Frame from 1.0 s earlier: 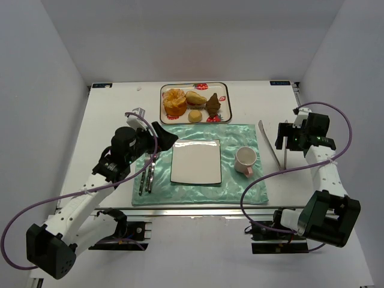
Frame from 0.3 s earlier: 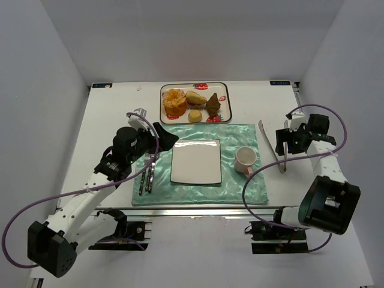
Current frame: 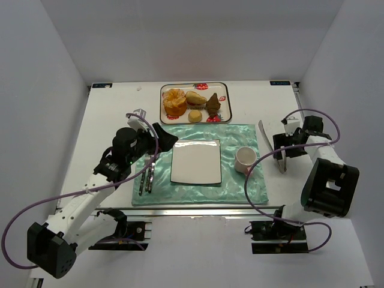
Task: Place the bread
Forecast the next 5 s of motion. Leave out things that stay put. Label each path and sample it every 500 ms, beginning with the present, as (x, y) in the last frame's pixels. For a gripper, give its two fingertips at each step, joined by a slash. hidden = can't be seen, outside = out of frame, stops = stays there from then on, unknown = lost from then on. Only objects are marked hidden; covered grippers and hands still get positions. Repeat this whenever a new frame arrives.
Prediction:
metal tongs: (277, 146) (274, 146) (275, 135) (269, 113) (232, 107) (224, 107) (226, 106) (230, 106) (231, 105) (229, 107) (228, 109)
robot's left gripper: (162, 139)/(177, 137) (161, 141)/(177, 139) (159, 142)/(174, 139) (156, 139)/(172, 137) (153, 140)/(169, 136) (151, 139)/(167, 136) (150, 139)/(166, 135) (148, 141)/(164, 136) (150, 141)/(166, 136) stops
robot's right gripper: (275, 157)/(291, 154) (269, 154)/(285, 150) (272, 144)/(280, 143) (264, 113)/(271, 111) (232, 110)/(237, 109) (223, 111)/(230, 110) (227, 109)/(234, 107) (229, 109)/(237, 108) (230, 108)/(238, 108) (228, 110)/(236, 110) (227, 113)/(234, 114)

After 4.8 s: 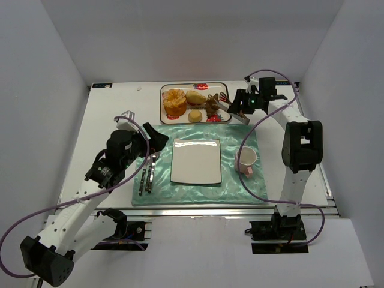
metal tongs: (229, 109) (228, 109) (228, 105) (228, 102) (224, 116) (215, 139) (214, 142) (219, 131) (224, 121) (237, 116) (263, 126)
dark brown croissant: (212, 106) (212, 105) (212, 103) (209, 102) (204, 117) (194, 147) (193, 146) (194, 146) stops
robot's right gripper: (228, 111)/(235, 112) (227, 114)/(232, 114) (228, 108)/(231, 109) (228, 101)/(230, 101) (227, 118)/(229, 118) (216, 146)/(219, 145) (216, 148)/(221, 146) (215, 140)/(220, 137) (226, 122)/(232, 121) (228, 121)/(234, 121) (270, 125)/(276, 126)

